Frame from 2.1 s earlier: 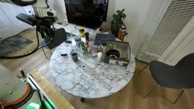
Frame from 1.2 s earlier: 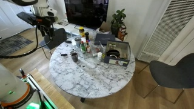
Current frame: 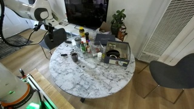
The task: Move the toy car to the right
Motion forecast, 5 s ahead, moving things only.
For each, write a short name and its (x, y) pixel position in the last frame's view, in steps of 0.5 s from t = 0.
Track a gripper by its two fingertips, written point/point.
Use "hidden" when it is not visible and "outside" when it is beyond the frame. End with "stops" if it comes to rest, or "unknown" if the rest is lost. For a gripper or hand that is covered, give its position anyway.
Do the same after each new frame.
gripper: (53, 42)/(53, 37) (54, 43)/(54, 38) (58, 50)/(57, 45) (61, 53)/(60, 49) (62, 53)/(61, 48) (63, 55)/(62, 51) (65, 56)/(63, 52) (65, 56)/(64, 53) (65, 55)/(64, 54) (66, 54)/(65, 53) (63, 58)/(62, 57)

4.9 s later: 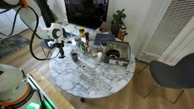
small black toy car: (62, 57) (62, 61) (69, 61) (75, 60) (84, 61) (94, 64) (98, 65) (102, 65) (105, 65) (108, 66) (108, 66)
gripper: (63, 58)/(62, 57) (64, 62)/(63, 61) (71, 62)/(70, 61) (73, 61)/(72, 60) (87, 62)/(86, 60) (95, 67)/(95, 64) (98, 67)/(98, 65) (102, 67)/(102, 65) (106, 67)/(106, 65) (108, 68)/(108, 66) (109, 69)/(109, 65)

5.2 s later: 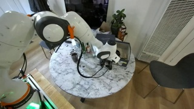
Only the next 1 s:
gripper: (110, 70)/(109, 64) (108, 70)/(106, 63) (105, 68)/(101, 61)

